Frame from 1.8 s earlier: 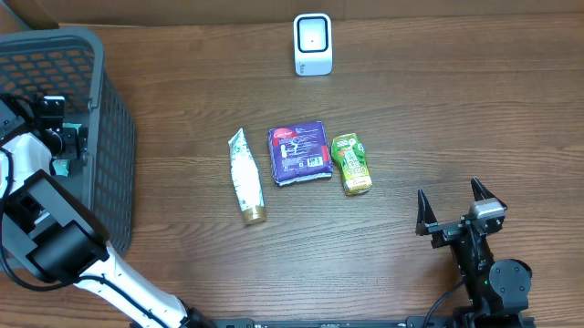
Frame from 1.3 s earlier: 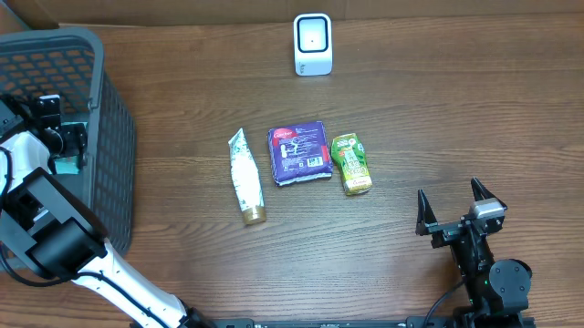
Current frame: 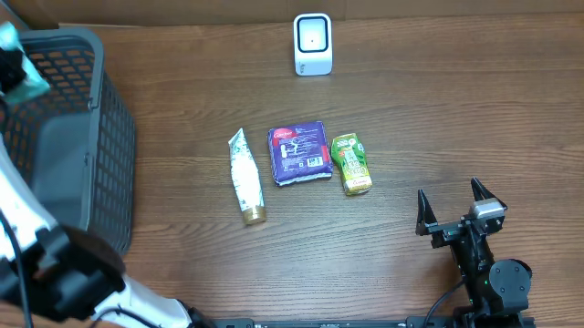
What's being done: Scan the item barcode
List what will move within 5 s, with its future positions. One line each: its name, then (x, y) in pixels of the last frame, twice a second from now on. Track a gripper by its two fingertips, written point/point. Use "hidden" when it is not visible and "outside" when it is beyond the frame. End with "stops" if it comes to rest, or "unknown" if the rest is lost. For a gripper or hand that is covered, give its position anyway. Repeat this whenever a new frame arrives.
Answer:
teal wipes packet: (15, 64) (84, 39) (209, 84) (335, 128) (388, 151) (393, 159) stops
robot's left gripper: (10, 57)/(12, 56) (91, 31)/(93, 30) (277, 88)/(279, 88) (375, 119)/(377, 119) (382, 146)/(416, 143) (370, 111)/(413, 112) (219, 97)/(277, 97) (143, 109)/(206, 98) (147, 106)/(209, 95) stops
robot's right gripper: (420, 191)/(469, 180) (420, 191)/(469, 180) (420, 191)/(469, 180) (420, 191)/(469, 180) (420, 191)/(469, 180) (420, 191)/(469, 180) (420, 191)/(469, 180) (408, 199)/(452, 186) (412, 179)/(458, 167) (386, 155)/(425, 153) (390, 172)/(407, 179)

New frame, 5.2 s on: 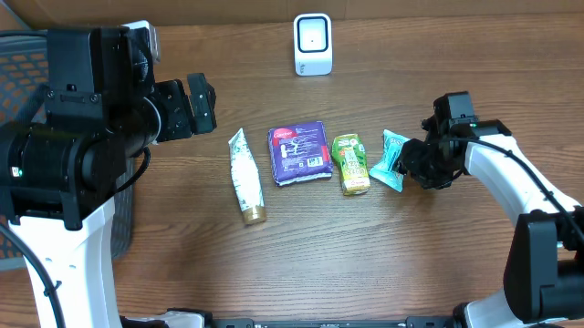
teal wipes packet: (394, 160) (393, 159) (390, 164) (416, 176) (439, 186) (443, 183) (455, 175) (463, 169) (463, 169) (462, 170) (458, 168)
robot's right gripper: (393, 169)/(414, 177) (388, 167)/(403, 174) (395, 178)/(395, 178) (443, 172)/(443, 172) (439, 183)/(439, 183) (388, 165)/(419, 166) (411, 187)/(427, 191) (429, 175)/(444, 181) (487, 157)/(502, 169) (476, 178)/(488, 189) (471, 172)/(480, 181)

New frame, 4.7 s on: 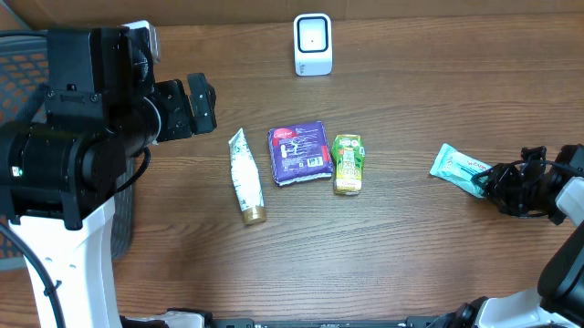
teal wipes packet: (462, 170) (456, 166) (450, 163) (445, 161) (445, 162) (443, 164) (441, 167) (444, 165) (455, 166) (448, 173) (411, 178)
robot's right gripper: (472, 178)/(484, 190) (472, 174)/(472, 174) (473, 160)/(473, 160) (453, 143)/(472, 160) (451, 164)/(467, 182) (450, 163)/(465, 179) (453, 170)/(454, 171) (467, 175)/(467, 175) (470, 170)/(470, 170) (468, 168)/(468, 168) (419, 168)/(422, 168)

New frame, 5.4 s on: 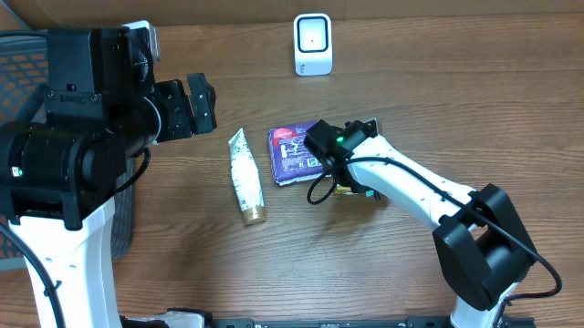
teal wipes packet: (370, 182) (417, 153) (403, 152) (393, 162) (383, 172) (377, 179) (379, 179) (386, 180) (390, 182) (391, 182) (388, 167)
robot's right gripper: (393, 173)/(393, 173) (421, 158)/(421, 158) (409, 160)/(409, 160) (374, 180)/(386, 171) (340, 180)/(373, 167) (379, 146)/(405, 151) (355, 173)/(364, 174) (361, 191)/(369, 192) (398, 195)/(403, 196) (410, 200)/(416, 201) (413, 196)/(415, 196)

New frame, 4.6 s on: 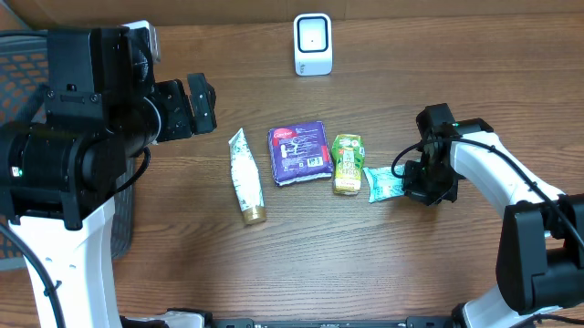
teal wipes packet: (391, 182) (388, 163) (385, 154) (385, 152) (385, 152) (385, 152) (389, 151) (396, 149) stops
robot's right gripper: (413, 199)/(417, 200) (412, 182)/(413, 182) (389, 138)/(402, 142) (379, 147)/(379, 147) (372, 160)/(372, 160) (366, 161)/(366, 161) (371, 162)/(371, 162) (401, 173)/(401, 173) (418, 143)/(428, 148) (413, 151)/(437, 168) (410, 145)/(426, 159)

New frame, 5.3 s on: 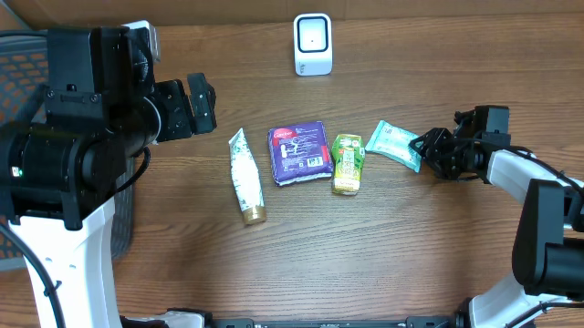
teal wipes packet: (396, 146) (393, 145) (411, 146) (414, 147) (402, 146) (383, 148) (385, 141) (390, 124) (375, 112) (367, 80) (365, 21)
robot's right gripper: (410, 147)/(421, 157) (411, 154)/(411, 154) (432, 152)/(432, 152) (434, 149)/(453, 156) (419, 149)/(434, 157) (401, 153)/(402, 153) (406, 141)/(406, 141) (412, 123)/(412, 123) (398, 108)/(398, 108) (387, 74)/(387, 74) (368, 3)/(368, 3)

